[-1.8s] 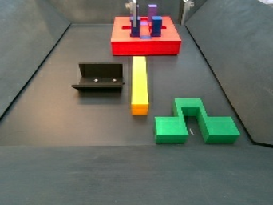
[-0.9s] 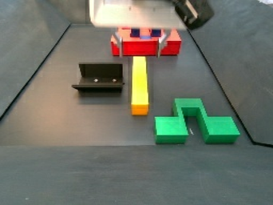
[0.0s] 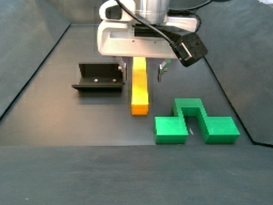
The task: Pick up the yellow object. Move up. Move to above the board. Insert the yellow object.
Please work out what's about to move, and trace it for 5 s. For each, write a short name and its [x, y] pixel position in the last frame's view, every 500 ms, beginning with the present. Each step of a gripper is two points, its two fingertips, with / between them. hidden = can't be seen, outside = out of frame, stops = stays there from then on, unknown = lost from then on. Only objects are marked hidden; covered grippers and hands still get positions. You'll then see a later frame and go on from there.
long yellow bar: [140, 83] [140, 83] [141, 83] [142, 83] [143, 79] [144, 75] [145, 71] [150, 24] hidden hidden hidden
gripper: [125, 78]/[156, 80] [127, 83]/[156, 85] [127, 85]/[157, 86] [135, 84]/[148, 85] [136, 84]/[149, 85] [137, 85]/[150, 86] [136, 73]/[150, 74] [136, 29]/[154, 30] outside outside outside

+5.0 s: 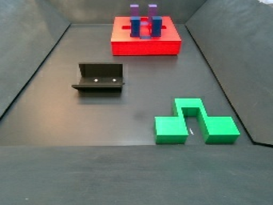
long yellow bar: hidden hidden hidden hidden [148, 6] [146, 9] [147, 10] [145, 10] [146, 10] [147, 12] [146, 15]
gripper: outside outside outside outside [140, 6]/[151, 6] [137, 9]/[148, 9] [139, 9]/[150, 9] [138, 10]/[148, 10] [139, 10]/[149, 10] [140, 12]/[150, 13] [139, 16]/[149, 16]

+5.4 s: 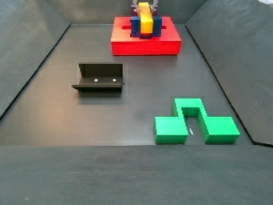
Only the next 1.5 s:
long yellow bar: [145, 18] [145, 20] [144, 23] [144, 24]
gripper: [139, 19]/[149, 19] [139, 23]/[149, 23] [139, 25]/[149, 25] [138, 26]/[147, 26]

